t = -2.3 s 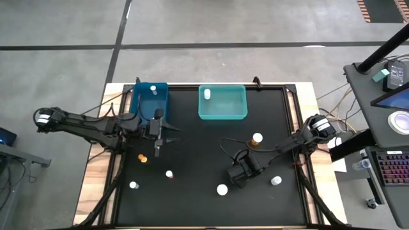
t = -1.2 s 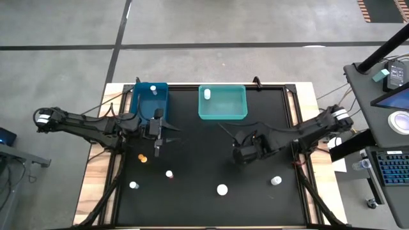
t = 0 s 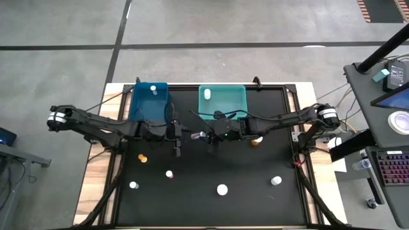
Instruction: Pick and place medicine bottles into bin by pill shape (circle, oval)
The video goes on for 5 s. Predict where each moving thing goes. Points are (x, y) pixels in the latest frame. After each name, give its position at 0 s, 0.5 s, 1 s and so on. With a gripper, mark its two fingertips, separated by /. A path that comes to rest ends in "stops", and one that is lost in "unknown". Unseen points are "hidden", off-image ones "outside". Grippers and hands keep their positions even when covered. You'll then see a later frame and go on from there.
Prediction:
small clear bottle with pink pills: (198, 135) (198, 135) (198, 135) (198, 134) (180, 115) hidden hidden hidden hidden hidden hidden
left gripper: (194, 132)/(194, 141) (199, 132)/(199, 140) (200, 132)/(199, 138) (199, 131)/(199, 136) (180, 112)/(182, 117) (170, 104)/(172, 109) (163, 100)/(166, 105) (158, 97)/(162, 103) (158, 96)/(163, 104) (158, 96)/(164, 106) (159, 98)/(165, 108)
right gripper: (200, 132)/(201, 137) (200, 132)/(201, 137) (200, 131)/(201, 137) (200, 129)/(202, 139) (212, 122)/(214, 134) (220, 119)/(221, 131) (227, 117)/(227, 128) (231, 116)/(230, 127) stops

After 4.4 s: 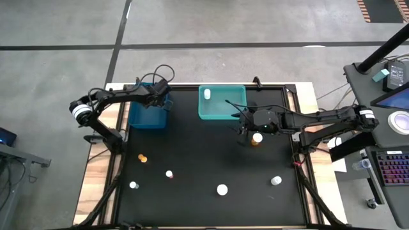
left gripper: (157, 95)/(164, 105) (159, 98)/(165, 108) (161, 100)/(166, 110) (175, 117)/(175, 126) (175, 122)/(176, 132) (174, 123)/(174, 132) (175, 122)/(175, 132) (175, 122)/(175, 132) stops
right gripper: (231, 116)/(230, 127) (231, 116)/(230, 127) (231, 116)/(230, 127) (231, 117)/(230, 129) (238, 125)/(233, 134) (249, 128)/(243, 137) (252, 131)/(249, 142) (254, 132)/(254, 145) (255, 133)/(256, 144) (256, 134)/(257, 143) (248, 131)/(249, 140)

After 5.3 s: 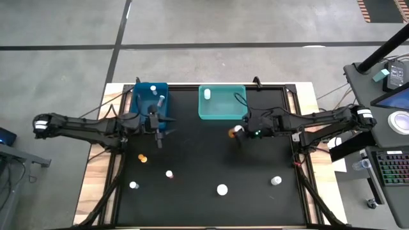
amber bottle with white cap: (236, 131) (217, 124) (201, 127) (196, 129) (196, 130) (196, 130) (193, 131) stops
left gripper: (176, 119)/(177, 130) (179, 121)/(179, 131) (182, 122)/(182, 133) (189, 125)/(188, 137) (192, 127)/(191, 137) stops
right gripper: (236, 126)/(238, 135) (218, 119)/(219, 130) (202, 122)/(204, 132) (197, 124)/(199, 133) (197, 125)/(199, 134) (197, 124)/(200, 136) (202, 124)/(203, 138) (200, 125)/(201, 140) (192, 127)/(193, 142) stops

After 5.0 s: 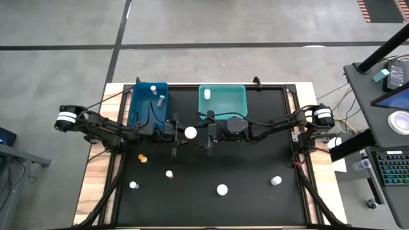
amber bottle with white cap: (190, 132) (190, 132) (190, 132) (195, 132) (203, 134) (205, 134) (205, 134) (205, 134) (205, 134) (195, 128) (157, 108)
left gripper: (191, 128)/(190, 139) (191, 128)/(190, 139) (191, 128)/(190, 140) (193, 127)/(192, 142) (198, 127)/(196, 141) (202, 127)/(202, 141) (204, 128)/(204, 140) (205, 128)/(204, 140) (204, 128)/(204, 139) (196, 123)/(196, 134) (157, 103)/(160, 113)
right gripper: (190, 127)/(191, 141) (190, 127)/(190, 140) (189, 128)/(190, 139) (194, 128)/(195, 139) (203, 129)/(204, 140) (205, 130)/(206, 140) (205, 130)/(206, 140) (205, 130)/(206, 140) (205, 128)/(206, 141) (207, 126)/(208, 141) (212, 123)/(212, 136)

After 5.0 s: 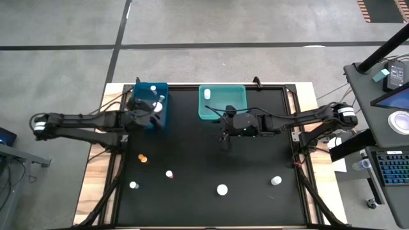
amber bottle with white cap: (157, 108) (150, 103) (148, 102) hidden hidden hidden hidden (144, 101) (144, 101) hidden (144, 101)
left gripper: (157, 103)/(160, 113) (149, 99)/(153, 108) (146, 98)/(150, 107) (143, 98)/(149, 106) (143, 97)/(148, 106) (142, 97)/(148, 105) stops

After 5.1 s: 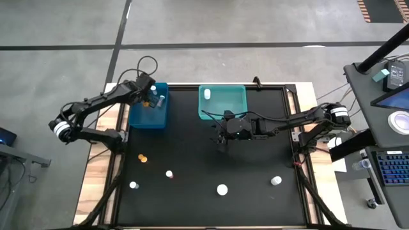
white medicine bottle: (276, 181) (276, 181) (276, 181) (276, 181) (276, 181) hidden hidden hidden hidden (258, 172) (244, 165)
left gripper: (141, 94)/(150, 104) (141, 94)/(150, 105) (148, 95)/(155, 105) (158, 100)/(165, 109) (167, 104)/(174, 113) (168, 105)/(174, 115) (168, 105)/(174, 115) (168, 105)/(174, 115) (168, 105)/(174, 114) (166, 102)/(172, 111) (166, 102)/(172, 111)
right gripper: (210, 126)/(210, 139) (210, 126)/(210, 139) (211, 128)/(211, 141) (219, 142)/(221, 156) (229, 157)/(235, 169) (257, 168)/(264, 178) (269, 174)/(277, 183) (271, 176)/(279, 185) (270, 176)/(276, 183) (258, 168)/(262, 176) (247, 160)/(249, 169)

